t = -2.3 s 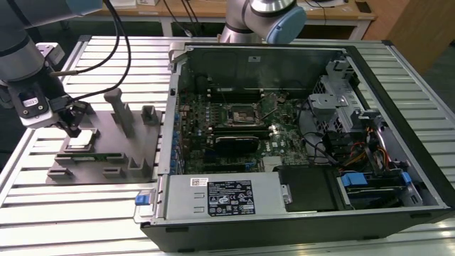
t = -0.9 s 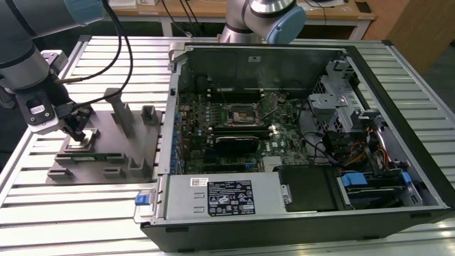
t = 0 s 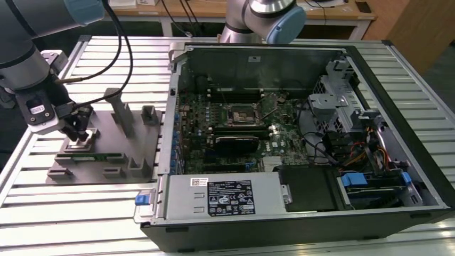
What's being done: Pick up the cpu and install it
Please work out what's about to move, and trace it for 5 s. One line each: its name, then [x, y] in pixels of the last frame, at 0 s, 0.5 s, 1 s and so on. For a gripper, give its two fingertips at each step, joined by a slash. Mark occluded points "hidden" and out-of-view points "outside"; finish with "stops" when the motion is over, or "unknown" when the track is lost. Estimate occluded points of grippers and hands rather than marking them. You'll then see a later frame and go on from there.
gripper: [83, 138]/[80, 138] [88, 138]/[75, 138] [92, 137]/[71, 137] [95, 136]/[66, 137] [95, 137]/[67, 137] [96, 138]/[69, 138] stops

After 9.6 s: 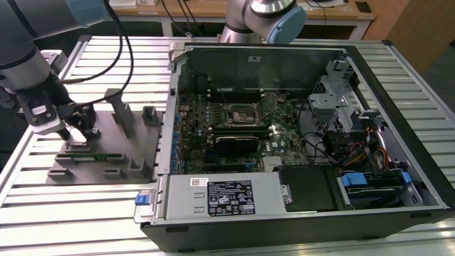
silver square CPU: [78, 136] [77, 135] [77, 134] [76, 134] [74, 131] [72, 129] [71, 126] [69, 125] [68, 123] stops
gripper: [90, 137]/[71, 137] [89, 136]/[70, 136] [89, 136]/[70, 136] [89, 136]/[69, 136] [88, 134]/[68, 134] [85, 130]/[65, 130] [84, 128]/[63, 128] [82, 126]/[61, 126] [81, 124]/[60, 124] stops

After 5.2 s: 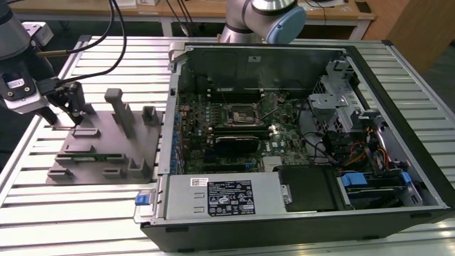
silver square CPU: [65, 120] [64, 118] [62, 117] [60, 114] [58, 110] [55, 107] [51, 103] [47, 98] [43, 93] [38, 87] [33, 81]
gripper: [79, 121]/[58, 121] [78, 120]/[57, 120] [77, 118]/[55, 118] [75, 115]/[53, 115] [73, 112]/[50, 112] [70, 109]/[47, 109] [67, 105]/[44, 105] [64, 100]/[40, 100] [60, 94]/[35, 94] [55, 87]/[30, 87] [51, 81]/[25, 81]

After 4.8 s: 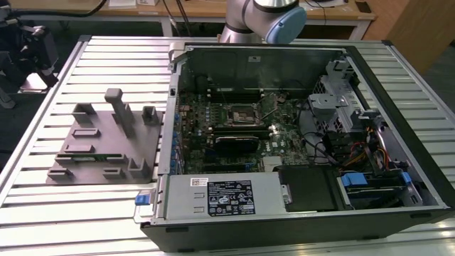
silver square CPU: [35, 83] [31, 78] [27, 74] [29, 74] [31, 73] [34, 73] [39, 73] [45, 73] [51, 73] [57, 73] [63, 73]
gripper: [52, 84]/[27, 84] [48, 78]/[22, 78] [46, 75]/[19, 75] [46, 74]/[19, 74] [47, 74]/[21, 74] [52, 74]/[25, 74] [57, 74]/[30, 74] [63, 74]/[36, 74] [69, 74]/[42, 74] [74, 74]/[48, 74] [81, 74]/[54, 74]

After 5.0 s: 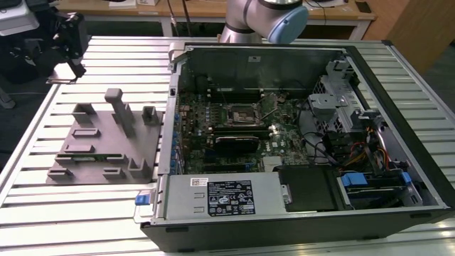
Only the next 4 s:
silver square CPU: [63, 73] [72, 73] [81, 73] [90, 73] [100, 73] [108, 73] [117, 73] [126, 73] [135, 73]
gripper: [81, 74]/[54, 74] [88, 74]/[61, 74] [96, 74]/[70, 74] [105, 74]/[79, 74] [114, 74]/[88, 74] [123, 74]/[97, 74] [131, 74]/[105, 74] [140, 74]/[115, 74] [149, 74]/[124, 74]

